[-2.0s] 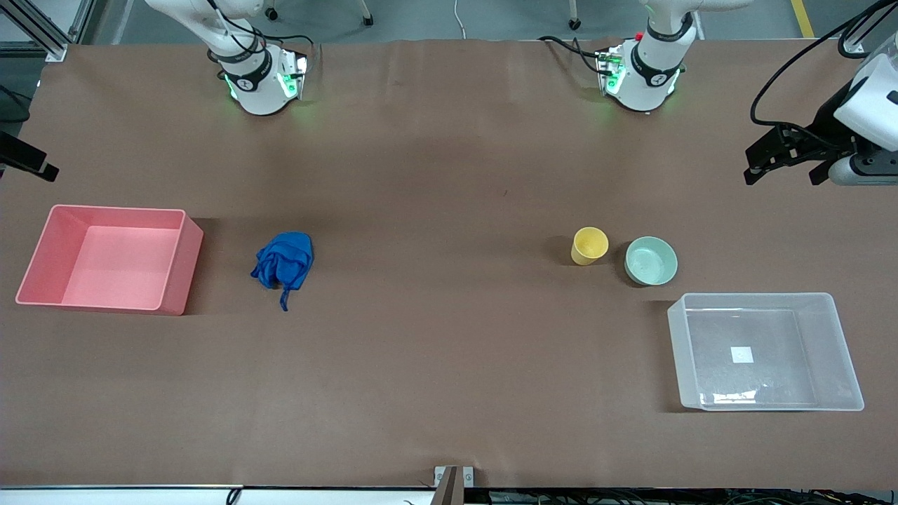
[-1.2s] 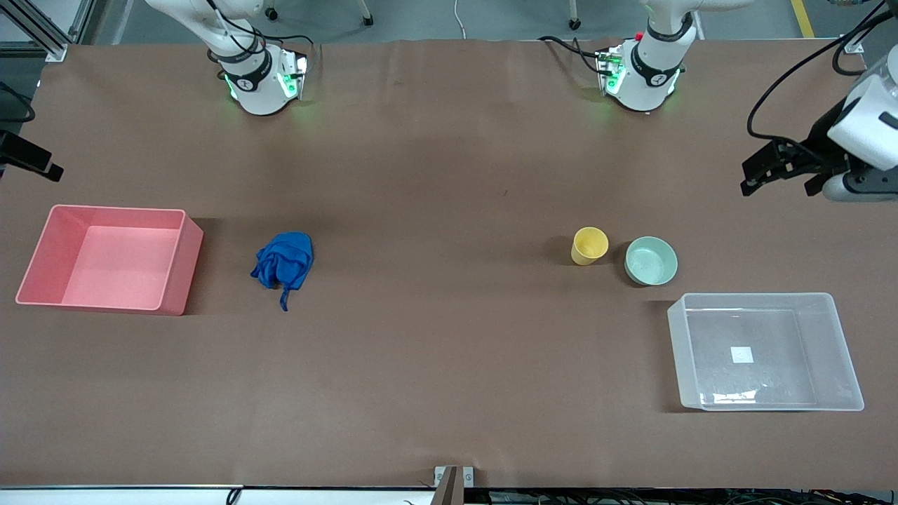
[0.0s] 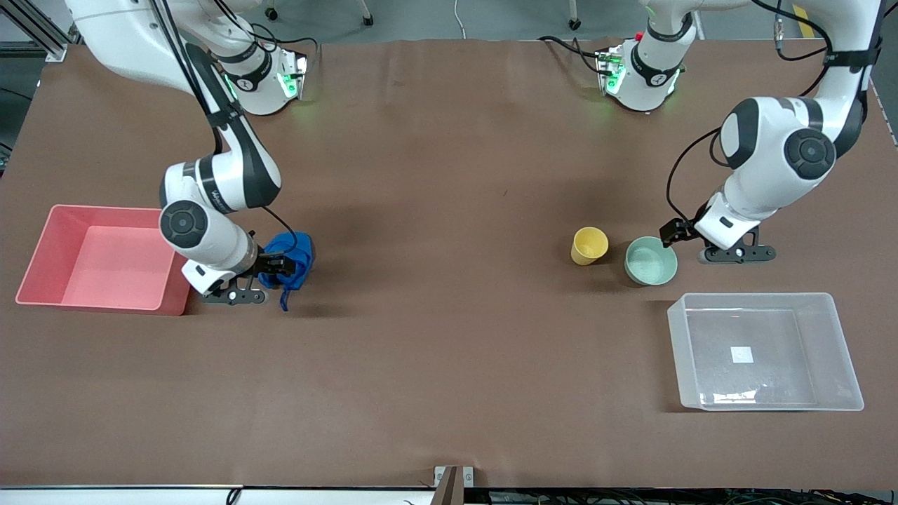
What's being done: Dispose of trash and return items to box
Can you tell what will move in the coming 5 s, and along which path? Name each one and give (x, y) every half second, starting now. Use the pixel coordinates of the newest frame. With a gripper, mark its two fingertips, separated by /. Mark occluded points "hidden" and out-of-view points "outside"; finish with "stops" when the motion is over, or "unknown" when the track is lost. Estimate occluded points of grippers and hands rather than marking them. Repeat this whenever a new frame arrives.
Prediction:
crumpled blue cloth: (283, 264) (284, 264) (285, 264) (274, 260) (234, 259) (185, 258) (142, 257) (147, 260) stops
mint green bowl: (651, 261) (651, 261) (651, 261) (651, 261) (666, 275) (686, 293) (706, 311) (735, 329) (735, 341) (725, 348) (723, 348)
robot's left gripper: (666, 245)/(704, 244) (678, 253)/(713, 253) (663, 261)/(697, 261) (660, 262)/(680, 263) (670, 266)/(672, 266) (699, 278)/(701, 279) (730, 316)/(732, 316) (765, 335)/(767, 335) (757, 344)/(759, 344) (746, 350)/(753, 351) (769, 348)/(810, 353)
robot's right gripper: (247, 273)/(286, 273) (257, 269)/(293, 269) (270, 269)/(292, 269) (266, 270)/(272, 270) (173, 250)/(180, 251) (85, 256)/(90, 255) (126, 264)/(134, 263) (85, 259)/(119, 257) (75, 242)/(124, 248) (45, 184)/(97, 194) outside/(46, 175)

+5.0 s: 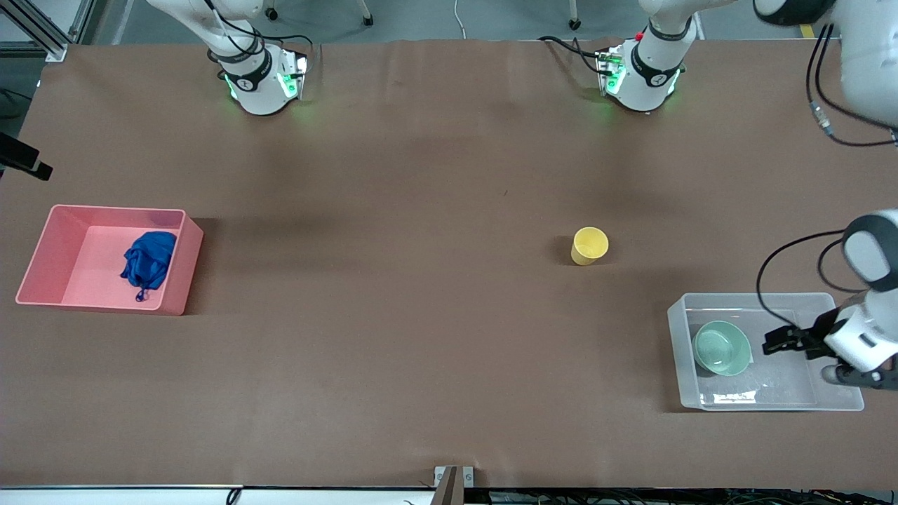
yellow cup: (589, 245) (589, 245) (589, 245) (589, 245) (589, 245) (589, 245) (588, 243) (612, 271) (693, 305) (737, 325) (736, 331)
robot's left gripper: (766, 351)/(804, 355) (728, 281)/(775, 286) (659, 243)/(699, 248) (609, 242)/(646, 249) (590, 239)/(622, 246) (596, 241)/(607, 243) (600, 244)/(601, 244) (623, 270)/(625, 270) (718, 304)/(720, 304) (774, 339)/(776, 340) (764, 339)/(766, 340)

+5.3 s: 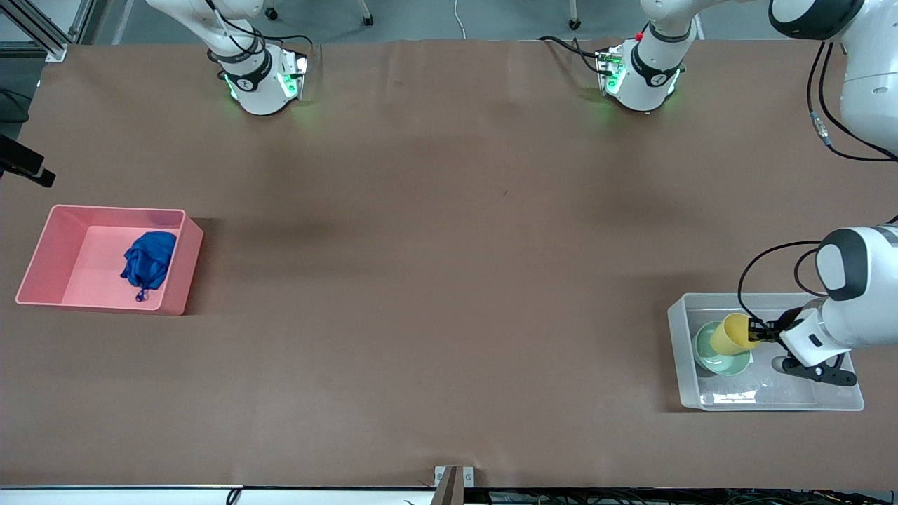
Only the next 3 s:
robot's left gripper: (752, 338)/(753, 338) (740, 337)/(750, 339) (768, 340)/(815, 351) (805, 271)/(871, 281) (798, 223)/(865, 232) (786, 195)/(853, 203) (777, 175)/(842, 181)

